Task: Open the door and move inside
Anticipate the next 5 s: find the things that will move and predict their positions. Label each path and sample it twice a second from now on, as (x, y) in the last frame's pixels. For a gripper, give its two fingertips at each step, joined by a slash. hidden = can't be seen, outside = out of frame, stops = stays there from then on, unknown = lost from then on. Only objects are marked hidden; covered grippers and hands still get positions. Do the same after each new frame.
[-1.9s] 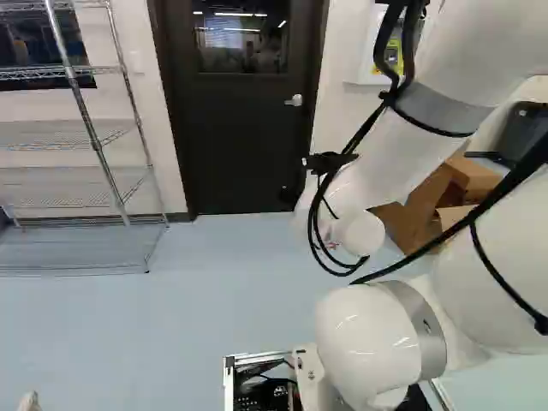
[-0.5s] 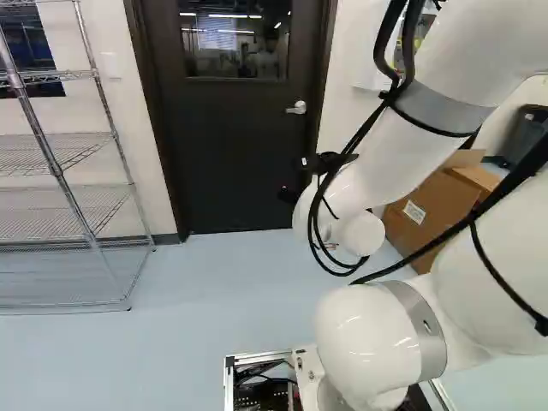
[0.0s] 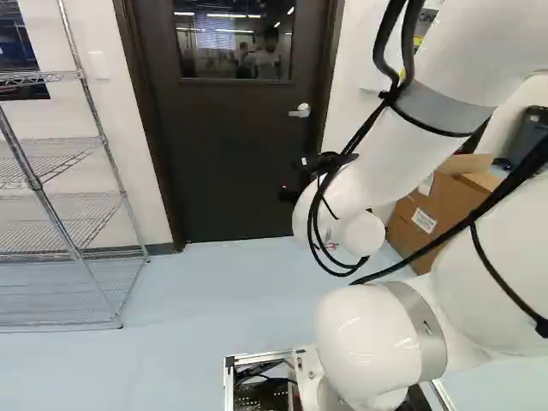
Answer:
dark door with window: (238, 112) (235, 116) (231, 122) (227, 127) (222, 132) stops
robot's right gripper: (284, 186)/(321, 184) (284, 186)/(321, 184) (284, 186)/(321, 184) (284, 186)/(321, 184) (284, 186)/(321, 184) (283, 185)/(320, 184) (283, 176)/(320, 175) (283, 164)/(319, 163) (282, 152)/(319, 151) (282, 140)/(320, 139) (282, 128)/(320, 128)

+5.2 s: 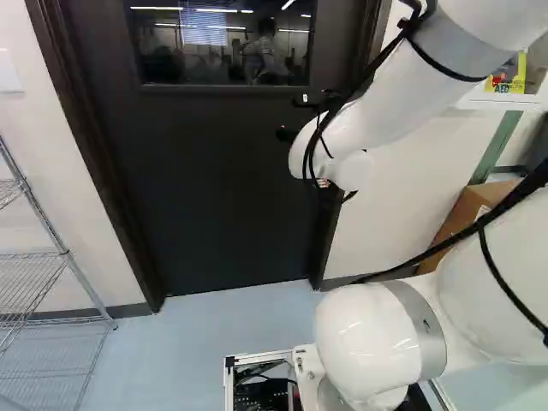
robot's right gripper: (282, 126)/(320, 126) (281, 127)/(318, 127) (280, 125)/(316, 125) (279, 117)/(315, 117) (278, 127)/(313, 127) (278, 136)/(312, 136) (277, 146)/(310, 145) (277, 155)/(309, 154) (277, 159)/(309, 159) (283, 157)/(315, 161) (282, 152)/(313, 159)

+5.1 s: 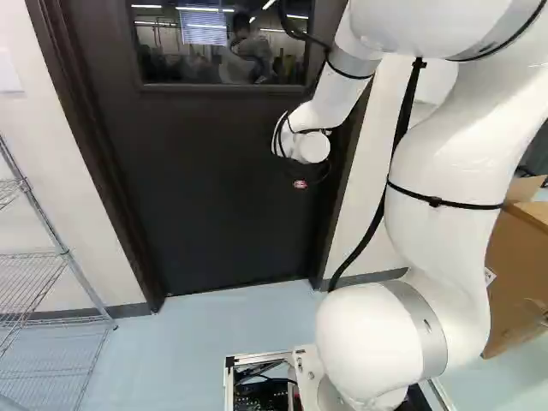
dark door with window: (221, 132) (219, 130) (216, 129) (213, 127) (209, 126) (204, 126) (200, 125) stops
robot's right gripper: (281, 152)/(312, 158) (277, 147)/(306, 154) (274, 143)/(302, 149) (271, 141)/(298, 146) (257, 141)/(284, 142) (241, 142)/(267, 138) (233, 140)/(258, 135) (236, 141)/(262, 136) (243, 144)/(269, 139) (248, 148)/(275, 142) (251, 153)/(278, 146)

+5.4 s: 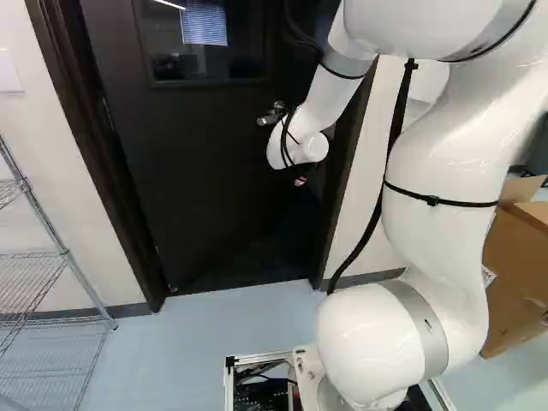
dark door with window: (195, 124) (195, 124) (195, 124) (195, 124) (195, 124) (195, 124) (202, 127) (212, 132) (223, 137) (230, 140) (230, 140)
robot's right gripper: (254, 157)/(283, 149) (259, 157)/(289, 150) (264, 154)/(296, 147) stops

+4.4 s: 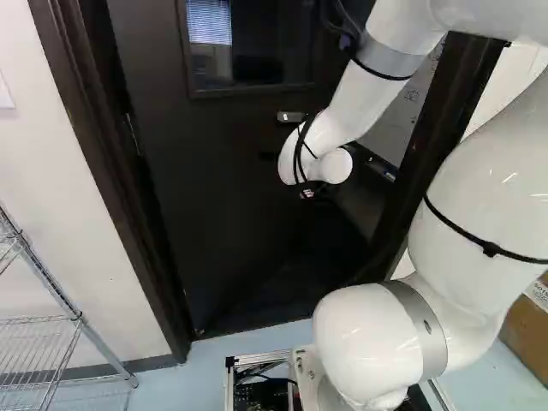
dark door with window: (230, 140) (230, 140) (230, 140) (227, 140) (221, 139) (214, 138) (208, 137) (203, 137) (199, 137) (194, 137) (187, 137)
robot's right gripper: (264, 152)/(297, 151) (263, 151)/(296, 150) (263, 147)/(295, 150) (253, 146)/(285, 148) (244, 145)/(275, 146) (234, 144)/(266, 145) (225, 143)/(256, 143) (216, 143)/(247, 142) (207, 142)/(239, 141) (201, 143)/(232, 140) (193, 144)/(223, 139)

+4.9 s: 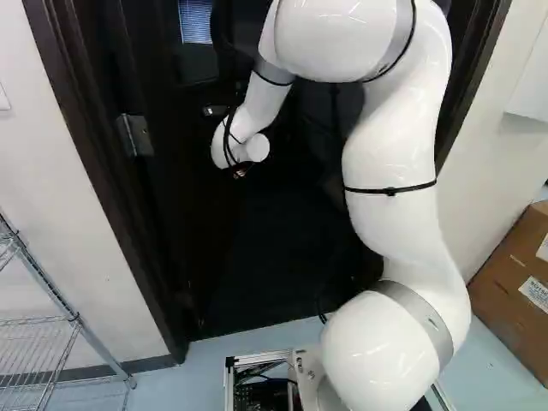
dark door with window: (189, 137) (177, 138) (167, 139) (158, 140) (153, 142) stops
robot's right gripper: (195, 144)/(225, 139) (185, 144)/(215, 137) (178, 143)/(207, 135) (185, 143)/(214, 136) (197, 143)/(226, 136) (210, 143)/(238, 137) (223, 142)/(252, 138) (235, 143)/(265, 140) (243, 146)/(273, 144) (248, 150)/(280, 149) (253, 155)/(287, 154)

